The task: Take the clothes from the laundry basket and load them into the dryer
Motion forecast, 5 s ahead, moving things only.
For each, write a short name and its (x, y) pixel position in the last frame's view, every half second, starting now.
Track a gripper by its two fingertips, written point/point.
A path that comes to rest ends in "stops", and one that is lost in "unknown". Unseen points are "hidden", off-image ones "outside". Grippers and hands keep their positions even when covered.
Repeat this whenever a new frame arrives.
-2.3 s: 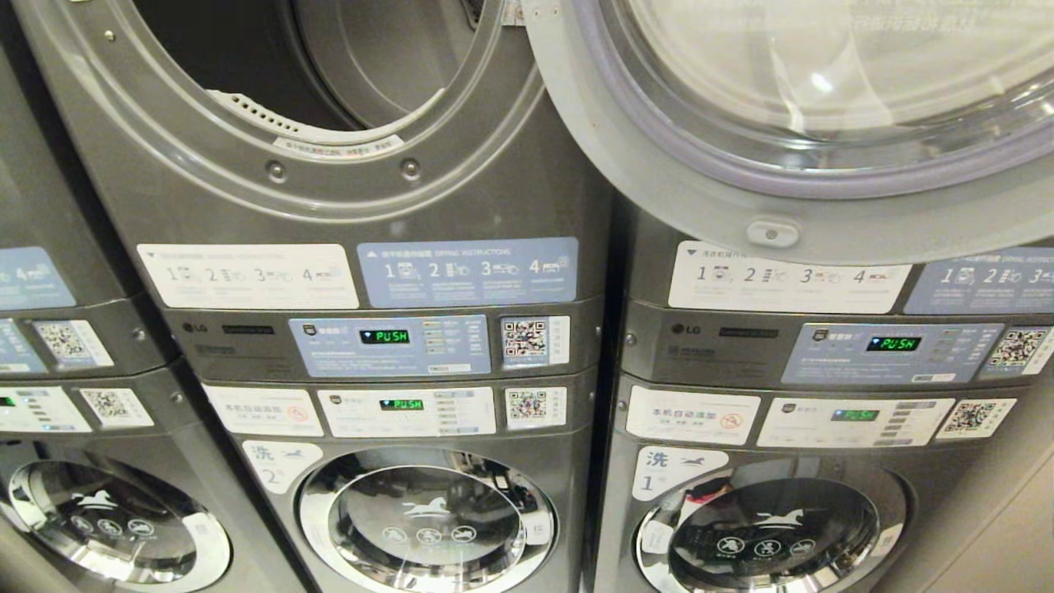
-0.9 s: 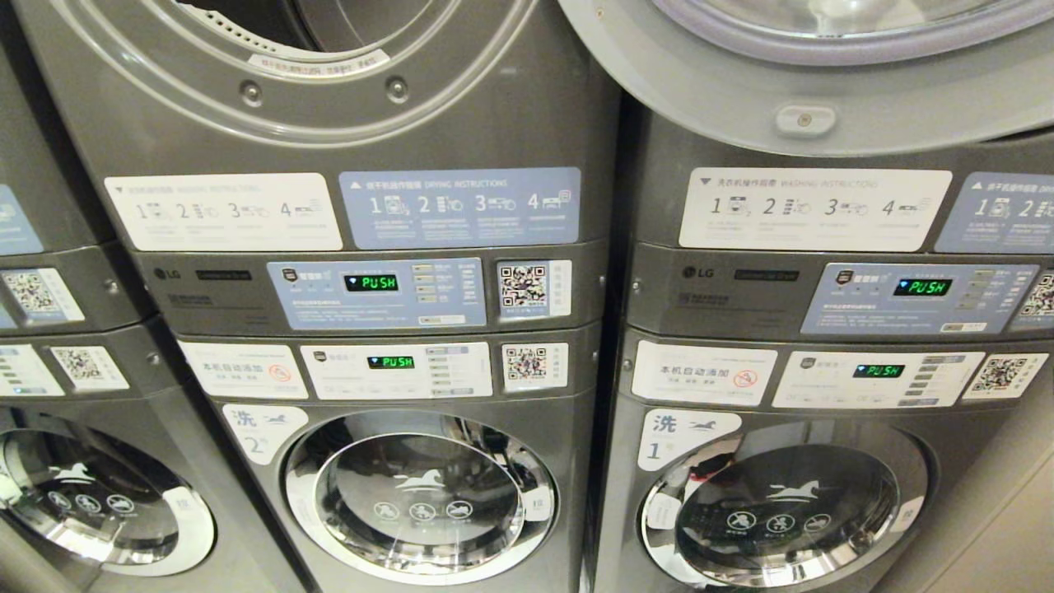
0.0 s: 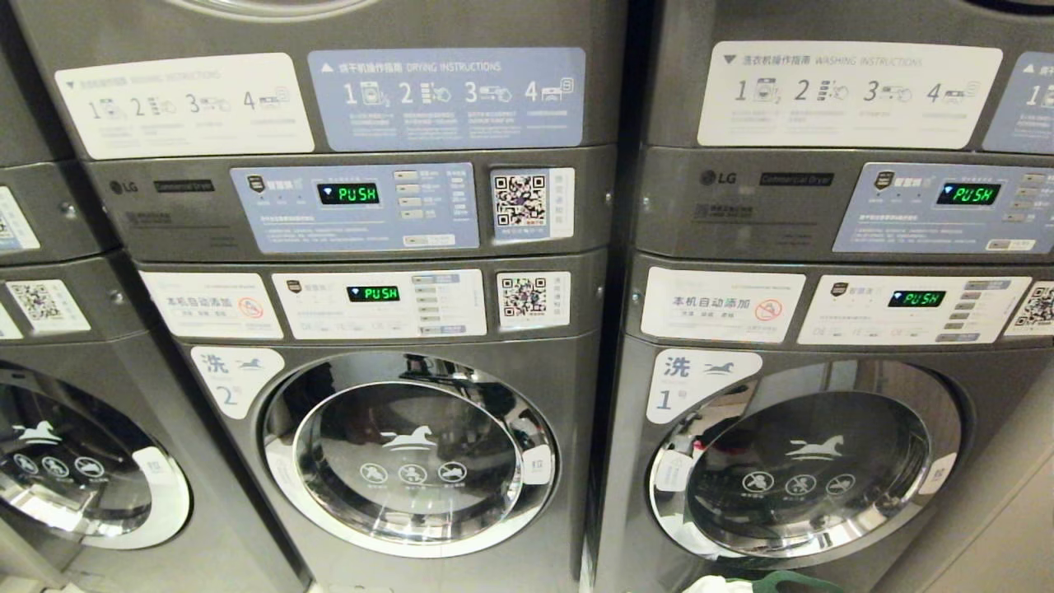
white garment: (718, 590) (722, 583) (729, 573) (736, 562) (738, 558) (739, 555) (741, 549) (746, 531) (755, 514) (764, 497) (772, 483)
green laundry basket: (794, 590) (817, 587) (840, 582) (855, 578) (860, 577) (861, 575) (865, 572) (871, 566) (878, 560) (885, 555) (891, 551)

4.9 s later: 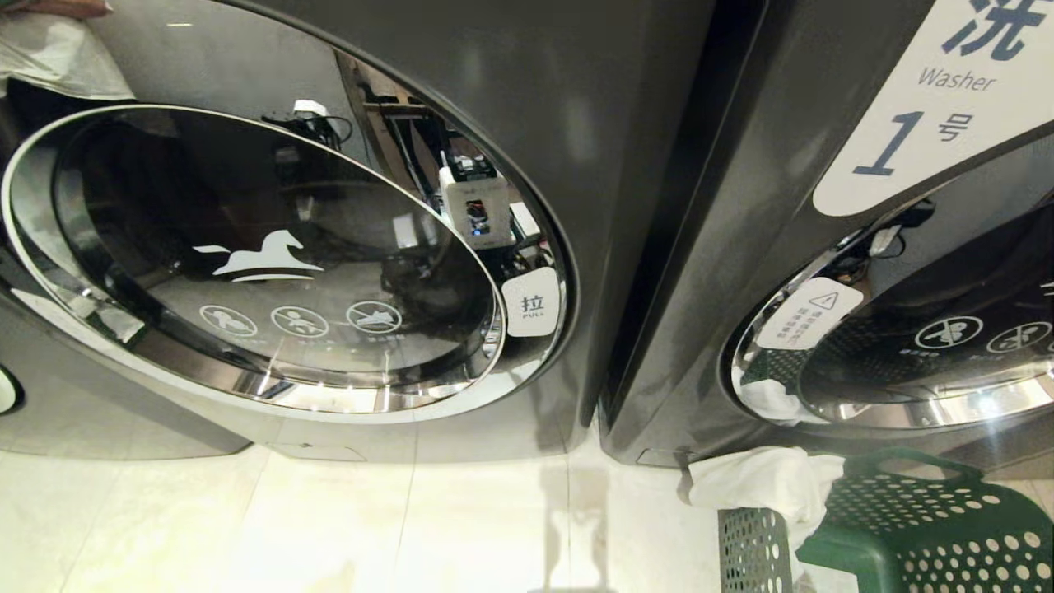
white garment: (771, 486) (777, 475) (778, 474) (778, 474) (779, 474) (779, 474) (779, 474) (780, 470) (787, 468) (797, 478) (797, 478)
green laundry basket: (889, 552) (895, 547) (896, 547) (896, 547) (896, 547) (896, 547) (896, 547) (897, 546) (905, 543) stops
right gripper: outside outside outside outside (942, 591)/(972, 544) (869, 565)/(891, 540) (832, 535)/(859, 517) (821, 524)/(848, 507) (828, 523)/(856, 508) (850, 551)/(876, 533) (872, 546)/(899, 531)

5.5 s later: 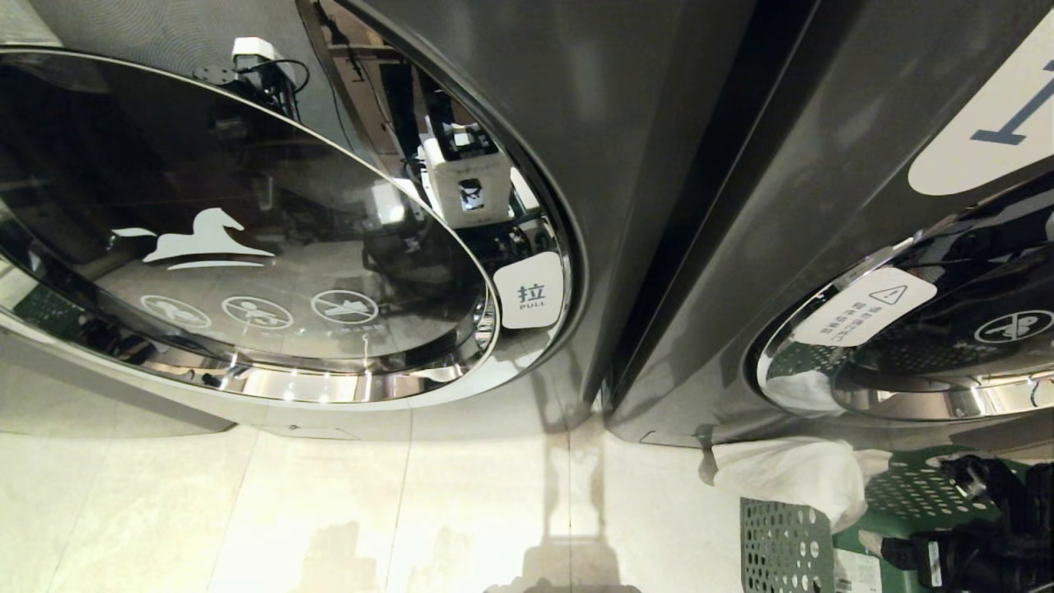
right gripper: (881, 550)/(906, 534) (874, 543)/(900, 527) (867, 537)/(895, 520) (863, 539)/(891, 522) (871, 570)/(899, 550) (897, 591)/(926, 572) (896, 591)/(926, 572) (857, 547)/(885, 516) (850, 532)/(871, 489) (842, 520)/(863, 477) (842, 516)/(862, 475)

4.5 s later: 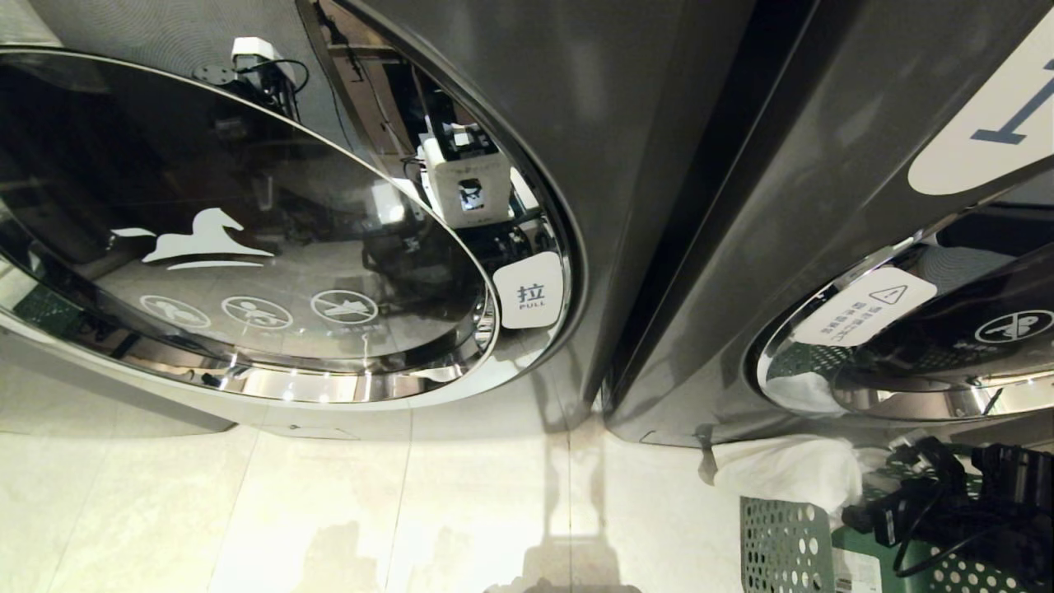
white garment: (795, 473) (795, 473) (795, 473) (804, 477) (836, 490) (878, 478) (904, 479) (904, 520) (873, 572) (863, 587) (876, 582)
right gripper: (842, 519)/(863, 476) (842, 516)/(861, 475) (849, 507)/(860, 486) (864, 518)/(872, 505) (921, 518)/(927, 506) (990, 489)/(996, 478) outside outside outside outside outside

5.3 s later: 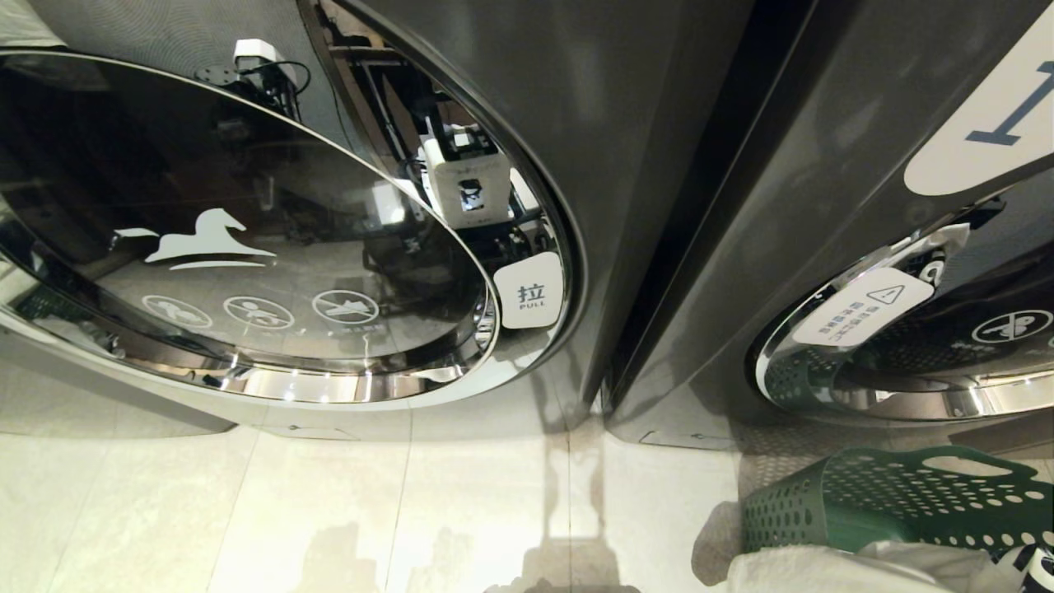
white garment: (881, 580) (887, 580) (901, 581) (921, 583) (949, 584) (955, 585) stops
green laundry basket: (911, 549) (907, 551) (902, 556) (896, 561) (888, 568) (882, 574) stops

